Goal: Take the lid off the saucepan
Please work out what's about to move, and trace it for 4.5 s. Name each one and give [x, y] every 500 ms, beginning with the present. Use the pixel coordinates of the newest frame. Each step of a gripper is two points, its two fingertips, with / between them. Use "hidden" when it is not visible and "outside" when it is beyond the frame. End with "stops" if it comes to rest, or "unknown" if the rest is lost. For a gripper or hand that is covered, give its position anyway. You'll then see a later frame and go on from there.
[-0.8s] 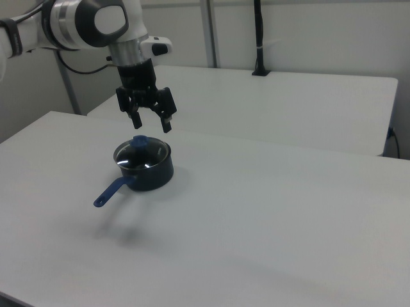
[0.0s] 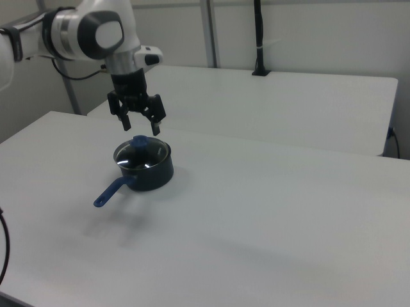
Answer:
glass lid with blue knob: [142, 153] [142, 153] [142, 153] [142, 153] [142, 153] [143, 151] [160, 157] [194, 171] [201, 183] [207, 196]
black robot gripper: [127, 129]/[156, 134] [129, 137]/[153, 144] [130, 143]/[151, 151] [130, 140]/[150, 149] [129, 138]/[149, 147] [133, 140]/[149, 145] [151, 146]/[167, 150] [184, 157]/[201, 162] [181, 159]/[203, 164] [178, 161]/[204, 167]

